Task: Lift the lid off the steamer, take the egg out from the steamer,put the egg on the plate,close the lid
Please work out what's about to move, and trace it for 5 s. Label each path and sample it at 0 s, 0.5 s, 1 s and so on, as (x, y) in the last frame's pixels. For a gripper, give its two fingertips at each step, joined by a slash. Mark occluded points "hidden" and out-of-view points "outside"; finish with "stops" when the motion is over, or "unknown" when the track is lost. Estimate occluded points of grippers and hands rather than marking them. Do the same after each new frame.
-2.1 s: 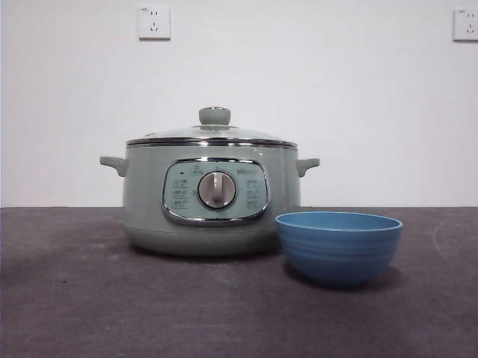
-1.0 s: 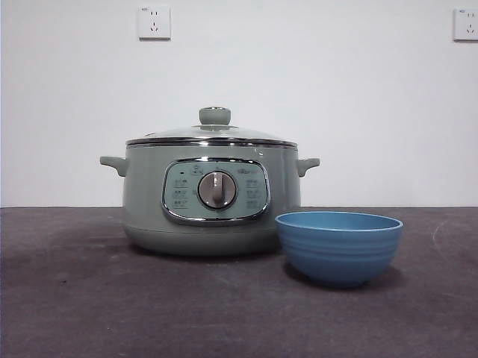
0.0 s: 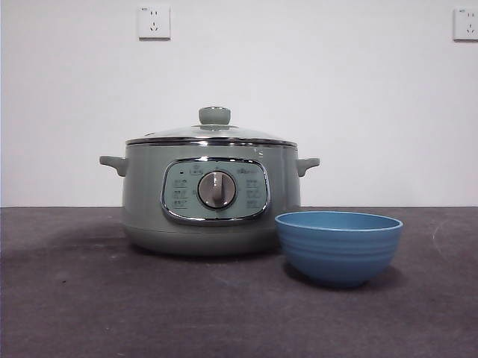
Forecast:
glass lid with knob: (212, 132) (212, 132) (212, 132) (212, 132) (212, 132) (213, 128) (215, 122) hidden hidden hidden hidden
left gripper: outside (139, 40)/(181, 15) (180, 87)/(222, 77) (197, 115)/(239, 109) (201, 122)/(234, 119) (207, 116)/(229, 114) (208, 104)/(232, 103) outside outside outside outside
right gripper: outside outside outside outside outside outside outside outside (240, 32)/(294, 75) (189, 102)/(242, 122) (180, 174)/(226, 181)

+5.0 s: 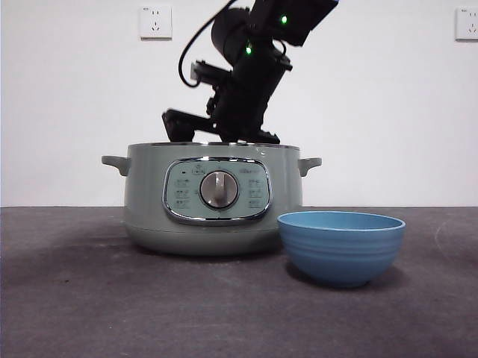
glass lid with knob: hidden hidden hidden hidden hidden hidden hidden hidden hidden (170, 25) (202, 79)
brown egg: hidden hidden (222, 90) (256, 106) (311, 131) (330, 203) hidden hidden hidden hidden hidden
right gripper: (179, 177)/(225, 183) (185, 191)/(217, 195) (196, 127)/(228, 132) (234, 105)/(273, 106) (285, 133)/(329, 128) (302, 208)/(344, 200) (305, 258)/(343, 252) (300, 256)/(343, 254) outside outside outside

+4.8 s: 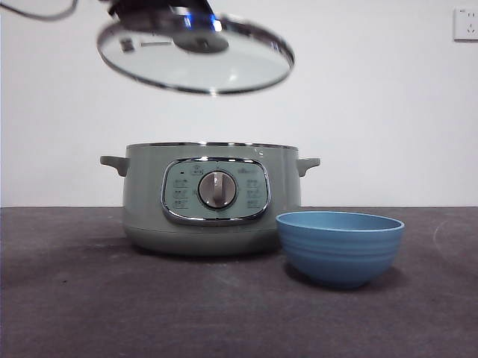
glass lid with knob: (196, 53) (209, 110) (211, 120) (213, 128) stops
left gripper: (193, 32)/(217, 29) (206, 91)/(229, 88) (208, 105)/(231, 103) (208, 117)/(231, 115) (206, 123)/(229, 120) (205, 123)/(227, 122) (202, 122)/(227, 120) (188, 116)/(228, 113) (169, 58)/(211, 48) outside outside

